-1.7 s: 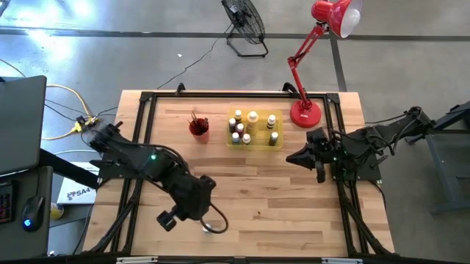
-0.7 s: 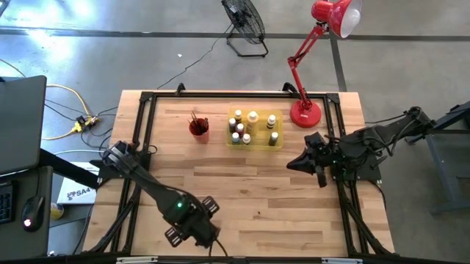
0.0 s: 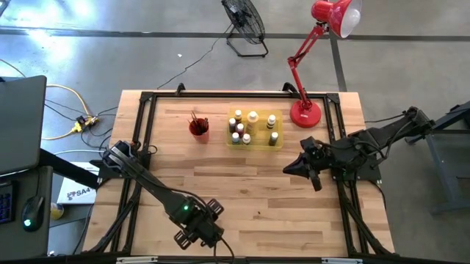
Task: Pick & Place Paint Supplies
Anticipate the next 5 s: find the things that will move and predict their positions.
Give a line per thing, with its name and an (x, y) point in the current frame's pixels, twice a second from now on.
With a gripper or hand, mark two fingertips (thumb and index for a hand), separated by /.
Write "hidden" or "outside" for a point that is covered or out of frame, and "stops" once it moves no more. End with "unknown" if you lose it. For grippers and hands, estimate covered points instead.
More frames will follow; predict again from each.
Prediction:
robot's left gripper: (210, 224)/(200, 233) (210, 224)/(201, 234) (211, 225)/(203, 234) (209, 227)/(204, 232) (208, 226)/(204, 232) (208, 226)/(204, 232) (205, 224)/(201, 230) (216, 200)/(213, 207) (238, 146)/(238, 153) (257, 122)/(259, 128) (261, 120)/(262, 126)
robot's right gripper: (283, 171)/(283, 171) (283, 171)/(283, 171) (283, 171)/(283, 171) (283, 171)/(283, 171) (283, 171)/(283, 171) (283, 171)/(283, 171) (283, 171)/(283, 171) (287, 181)/(287, 181) (296, 193)/(296, 193) (307, 207)/(307, 207) (311, 211)/(311, 211)

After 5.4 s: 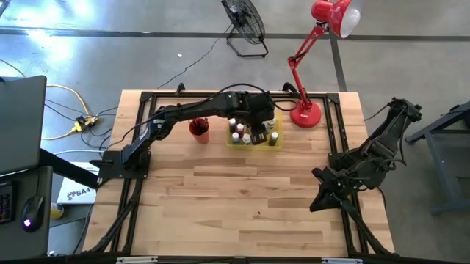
robot's left gripper: (261, 123)/(262, 129) (259, 129)/(260, 134) (257, 134)/(259, 139) (258, 135)/(259, 140) (259, 135)/(260, 140) (258, 134)/(261, 142) (257, 130)/(260, 140) (258, 125)/(261, 135) (258, 123)/(260, 134) (242, 131)/(242, 133) (220, 140)/(220, 140)
robot's right gripper: (311, 210)/(311, 210) (311, 210)/(311, 210) (311, 210)/(311, 210) (311, 210)/(311, 210) (311, 210)/(311, 210) (311, 210)/(311, 210) (311, 210)/(311, 210) (311, 210)/(311, 210) (309, 208)/(309, 208) (308, 192)/(308, 192) (316, 177)/(315, 177)

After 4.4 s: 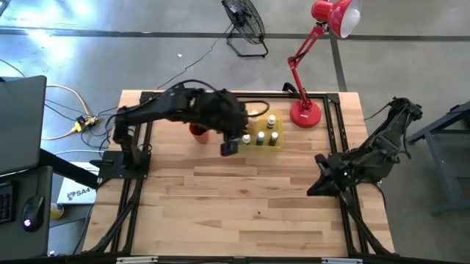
robot's left gripper: (246, 130)/(246, 134) (223, 139)/(223, 139) (196, 143)/(196, 143) (187, 152)/(187, 152) (169, 146)/(169, 146) (158, 134)/(158, 134) (161, 143)/(161, 143) (162, 150)/(162, 150) (167, 158)/(167, 158) (182, 171)/(182, 171) (203, 163)/(203, 163)
robot's right gripper: (307, 195)/(307, 195) (315, 179)/(315, 179) (298, 175)/(298, 175) (287, 154)/(287, 154) (281, 137)/(281, 137) (272, 127)/(272, 127) (272, 122)/(272, 121) stops

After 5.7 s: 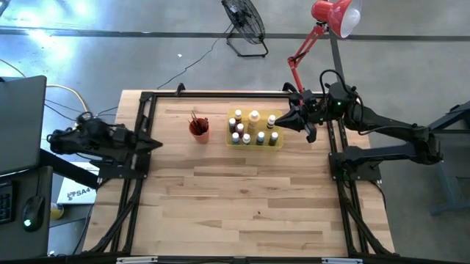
robot's left gripper: (165, 145)/(165, 145) (162, 140)/(162, 140) (176, 152)/(176, 152) (180, 158)/(180, 158) (180, 157)/(180, 157) (180, 157)/(180, 157) (180, 157)/(180, 157) (180, 155)/(180, 155) stops
robot's right gripper: (274, 123)/(274, 123) (274, 123)/(274, 122) (274, 123)/(274, 123) (275, 119)/(275, 118) (291, 112)/(291, 112) (307, 122)/(307, 122) (314, 125)/(314, 125) (308, 129)/(308, 129) (297, 135)/(297, 135) stops

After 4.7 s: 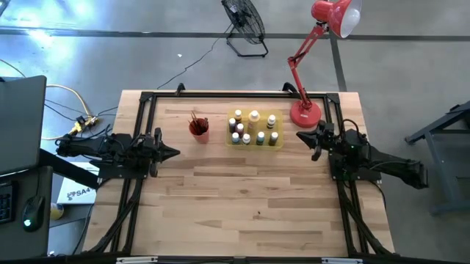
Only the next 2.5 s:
tattooed human hand: outside outside (3, 222)/(8, 208) (12, 221)/(22, 207) (17, 217)/(26, 203) (18, 216)/(26, 203)

